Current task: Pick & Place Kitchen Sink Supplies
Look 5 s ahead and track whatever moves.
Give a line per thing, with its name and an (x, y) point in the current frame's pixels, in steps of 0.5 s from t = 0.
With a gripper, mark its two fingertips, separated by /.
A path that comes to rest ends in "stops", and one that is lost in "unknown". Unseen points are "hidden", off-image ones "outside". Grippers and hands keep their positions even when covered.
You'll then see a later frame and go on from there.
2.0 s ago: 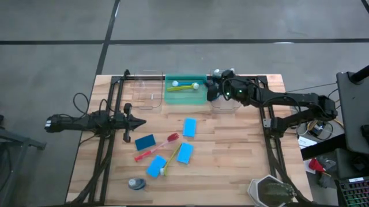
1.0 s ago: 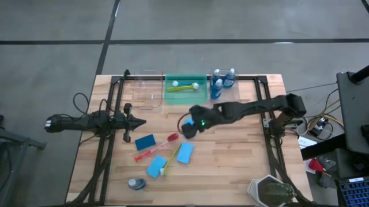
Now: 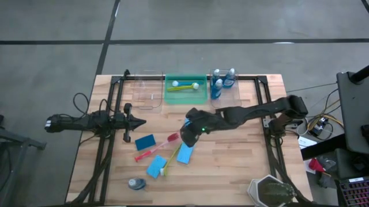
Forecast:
dark blue sponge: (145, 142) (145, 142) (145, 142) (145, 142) (145, 142) (145, 142) (145, 142) (150, 132) (149, 102) (145, 87) (147, 86)
robot's left gripper: (146, 122)/(146, 122) (144, 122)/(144, 122) (138, 113)/(138, 113) (138, 130)/(140, 133) (138, 133)/(139, 139) (140, 135)/(142, 141) (142, 139)/(142, 141) (147, 133)/(147, 133) (142, 100)/(142, 100) (139, 88)/(139, 88) (144, 88)/(144, 88)
robot's right gripper: (181, 131)/(181, 130) (185, 119)/(186, 119) (186, 119)/(186, 118) (186, 118)/(186, 118) (187, 118)/(187, 118) (187, 118)/(187, 118) (187, 118)/(187, 118) (187, 117)/(187, 117) (186, 107)/(186, 107) (196, 90)/(196, 90) (208, 83)/(208, 83)

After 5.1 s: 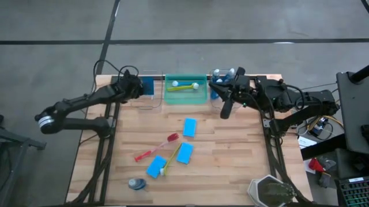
dark blue sponge: (148, 86) (148, 89) (149, 92) (149, 96) stops
robot's left gripper: (144, 88)/(144, 88) (147, 90)/(148, 89) (146, 94)/(146, 94) (145, 95)/(147, 94) (154, 87)/(158, 85) (177, 95)/(180, 94) (185, 115)/(189, 116) (186, 124)/(190, 125) (185, 124)/(189, 125) (184, 125)/(188, 126) (187, 125)/(188, 125)

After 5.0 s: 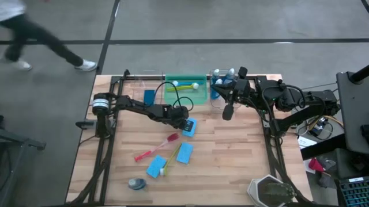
light blue sponge: (190, 127) (182, 115) (165, 98) (146, 85) (146, 88) (147, 92) (149, 96) stops
robot's left gripper: (187, 125)/(188, 125) (190, 119)/(190, 119) (155, 94)/(155, 94) (138, 82)/(138, 82) (144, 89)/(144, 89) (147, 91)/(147, 91) (146, 94)/(146, 94) (146, 94)/(146, 94) (146, 95)/(149, 95) (150, 88)/(154, 87) (173, 96)/(175, 98)

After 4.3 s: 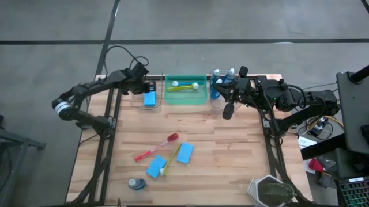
light blue sponge: (184, 153) (184, 153) (184, 153) (184, 153) (184, 153) (184, 153) (185, 146) (185, 140) (169, 119) (156, 100) (149, 90)
robot's left gripper: (146, 90)/(150, 90) (162, 91)/(165, 91) (180, 111)/(181, 114) (193, 129)/(193, 132) (192, 139)/(191, 143) (188, 142)/(188, 146) (189, 144)/(189, 144) (187, 130)/(187, 130) (169, 106)/(169, 106) (149, 78)/(149, 78) (149, 82)/(149, 82)

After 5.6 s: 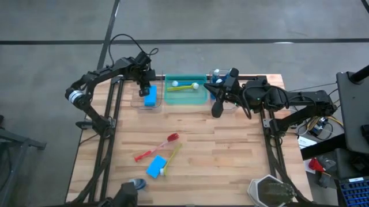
robot's left gripper: (151, 85)/(151, 85) (151, 85)/(151, 85) (150, 86)/(150, 86) (150, 85)/(150, 85) (150, 86)/(150, 86) (149, 86)/(149, 86) (149, 85)/(149, 87) (149, 77)/(150, 79) (154, 87)/(154, 90) (161, 117)/(161, 121) (164, 135)/(162, 143)
robot's right gripper: (204, 85)/(204, 85) (204, 85)/(204, 85) (204, 84)/(204, 84) (204, 84)/(204, 84) (204, 82)/(204, 82) (204, 81)/(204, 81) (204, 81)/(204, 81) (204, 81)/(204, 81) (204, 82)/(204, 82) (204, 92)/(204, 91) (203, 94)/(203, 94)

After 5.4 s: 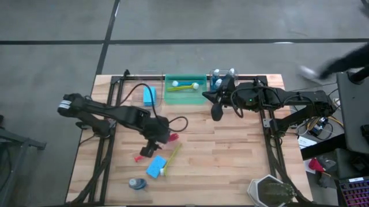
light blue sponge: (156, 166) (156, 166) (156, 167) (156, 167) (154, 164) (151, 150) (148, 118) (148, 97) (149, 90) stops
robot's left gripper: (165, 141)/(162, 148) (164, 152)/(160, 157) (163, 158)/(160, 163) (164, 158)/(161, 162) (161, 157)/(161, 157) (157, 142)/(157, 142) (149, 109)/(149, 109) (146, 82)/(146, 82) (149, 80)/(149, 80) (149, 81)/(149, 81) (149, 84)/(149, 84)

